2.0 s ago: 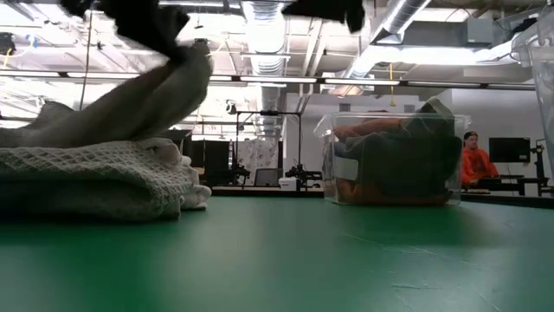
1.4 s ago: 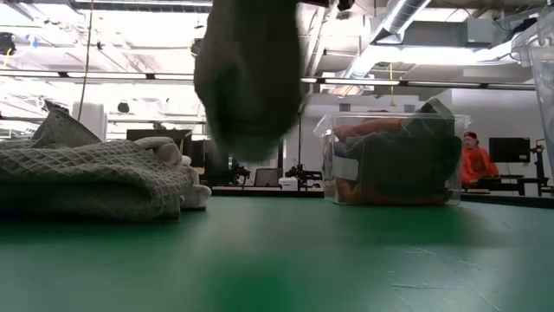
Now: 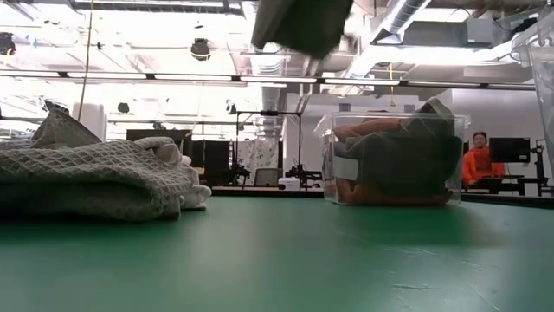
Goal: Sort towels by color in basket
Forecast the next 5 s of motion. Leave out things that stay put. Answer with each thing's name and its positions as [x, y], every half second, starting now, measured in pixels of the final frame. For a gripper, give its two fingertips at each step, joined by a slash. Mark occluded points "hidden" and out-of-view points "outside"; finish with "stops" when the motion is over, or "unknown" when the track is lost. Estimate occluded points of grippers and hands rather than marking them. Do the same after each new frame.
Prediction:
light waffle-weave towel: [94, 180] [94, 180] [94, 180] [94, 180] [94, 180] [94, 180] [94, 180] [94, 180] [94, 182] [118, 148] [179, 79]
robot's left gripper: outside outside outside outside outside outside [150, 55]/[129, 46] [145, 102]/[120, 94] [126, 160]/[94, 157] [128, 135]/[127, 134] [206, 9]/[206, 9]
robot's right gripper: outside outside outside outside outside outside outside/[403, 13] [280, 29]/[291, 46] [272, 5]/[281, 20] outside/[290, 9] outside

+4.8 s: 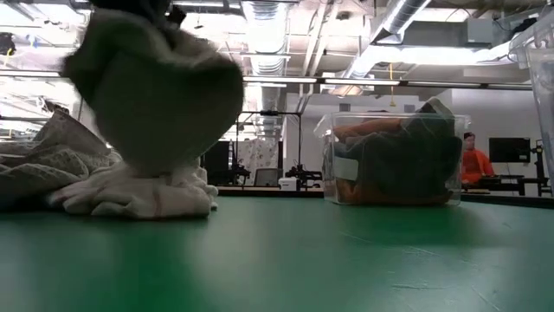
light waffle-weave towel: [156, 91] [213, 62] [240, 29] [258, 11] hidden hidden hidden hidden hidden [540, 108] [539, 108]
clear plastic bin: [543, 97] [543, 97] [543, 97] [543, 97] [543, 97] [543, 97] [543, 97] [541, 101] [532, 114] stops
robot's left gripper: [178, 50]/[177, 50] outside outside outside outside outside outside outside outside outside [146, 61]/[121, 53]
robot's right gripper: outside outside outside outside outside outside outside outside outside outside outside/[409, 1]

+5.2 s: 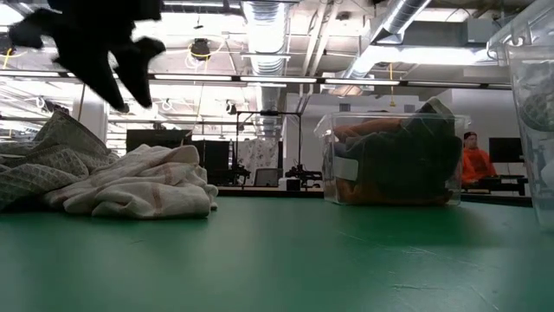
white towel with brown checks: [140, 184] [144, 186] [197, 158] [238, 74] [249, 104] [251, 106] [312, 113] [445, 134] [499, 143] [501, 138] [495, 135]
gray patterned towel: [50, 160] [50, 160] [54, 168] [59, 173] stops
robot's left gripper: [149, 105]/[127, 108] [176, 171]/[154, 181] [202, 96]/[201, 96] outside outside outside outside outside outside outside outside
robot's right gripper: outside/[356, 12] [298, 31]/[313, 41] [324, 8]/[338, 21] outside outside/[247, 2] outside outside outside outside outside outside

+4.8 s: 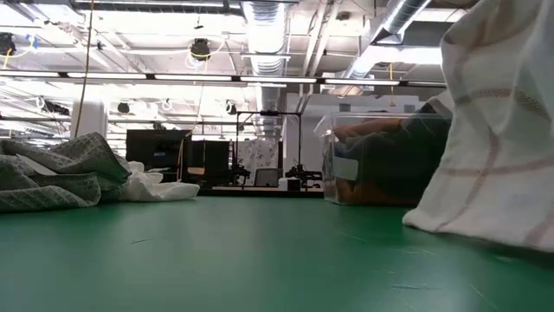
white towel with brown checks: [500, 130] [486, 143] [486, 143] [486, 143] [486, 143] [480, 129] [480, 117] [496, 119] [501, 125] stops
robot's right gripper: outside outside outside/[527, 14] [386, 57]/[387, 71] [402, 79]/[385, 92] [419, 114]/[418, 114] outside outside outside outside outside

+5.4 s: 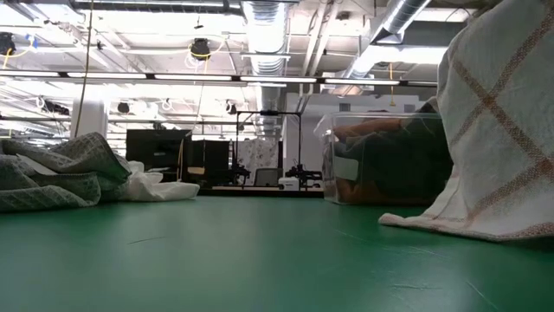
plain off-white towel: hidden hidden hidden hidden hidden hidden hidden [538, 187] [538, 184] [537, 180] [523, 179]
light waffle-weave towel: hidden hidden hidden hidden hidden hidden hidden hidden hidden [544, 126] [526, 120]
white towel with brown checks: [500, 127] [500, 127] [500, 127] [500, 127] [500, 127] [500, 127] [502, 125] [498, 108] [491, 102] [485, 100] [466, 102]
clear plastic bin: hidden hidden hidden hidden hidden hidden hidden [521, 118] [521, 118] [521, 118] [506, 120]
robot's right gripper: outside outside outside outside outside outside/[505, 46] outside outside outside outside outside

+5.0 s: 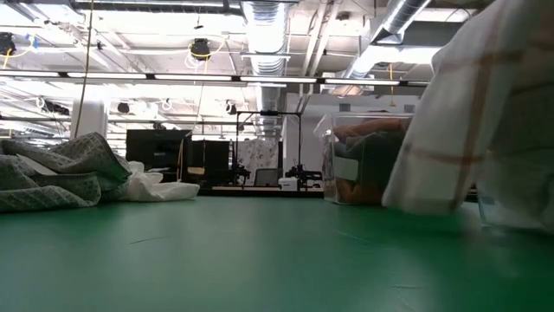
white towel with brown checks: [466, 102] [465, 105] [464, 107] [463, 108] [463, 108] [463, 108] [476, 113] [483, 99] [489, 57] [506, 36] hidden
clear plastic bin: [506, 120] [506, 120] [506, 120] [506, 120] [506, 120] [506, 120] [511, 120] [515, 120] stops
robot's right gripper: outside outside [399, 60]/[395, 67] [382, 120]/[374, 129] [382, 152]/[364, 159] [404, 118]/[390, 127] [460, 119]/[443, 129] [469, 122]/[468, 123] outside outside outside

